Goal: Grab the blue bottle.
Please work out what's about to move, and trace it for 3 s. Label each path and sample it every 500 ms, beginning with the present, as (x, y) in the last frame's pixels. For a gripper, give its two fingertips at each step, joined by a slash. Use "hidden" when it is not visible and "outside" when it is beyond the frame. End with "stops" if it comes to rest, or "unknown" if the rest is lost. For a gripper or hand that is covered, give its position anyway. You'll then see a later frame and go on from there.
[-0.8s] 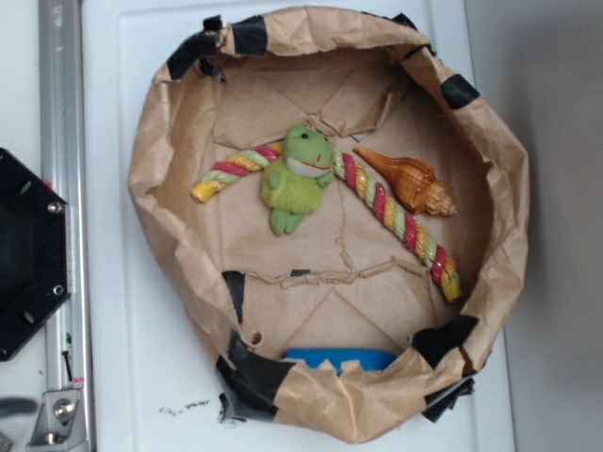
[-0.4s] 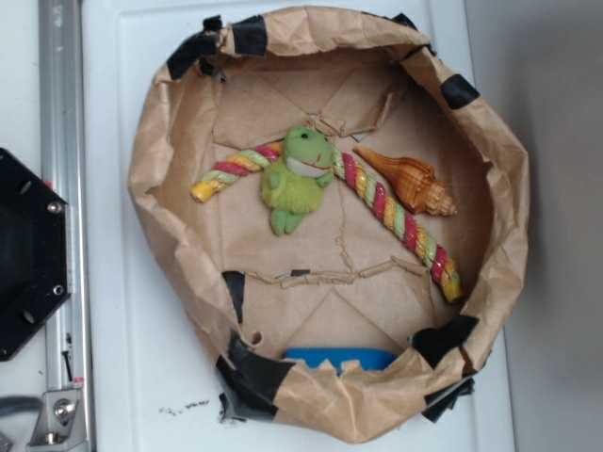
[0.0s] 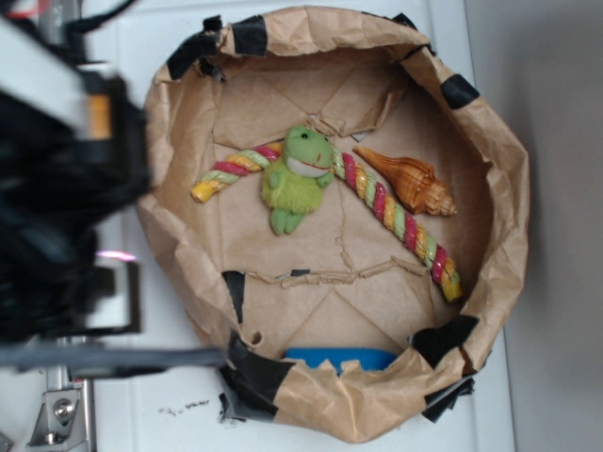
blue plastic bottle: (347, 364) (347, 364) (347, 364) (347, 366) (354, 345) (345, 259) (347, 158)
black robot gripper: (99, 127)/(99, 221) (244, 162)/(234, 248) (344, 259)/(330, 334) (354, 309)/(339, 368) (364, 327)/(352, 363) (350, 240)/(340, 278) (345, 135)/(340, 181)

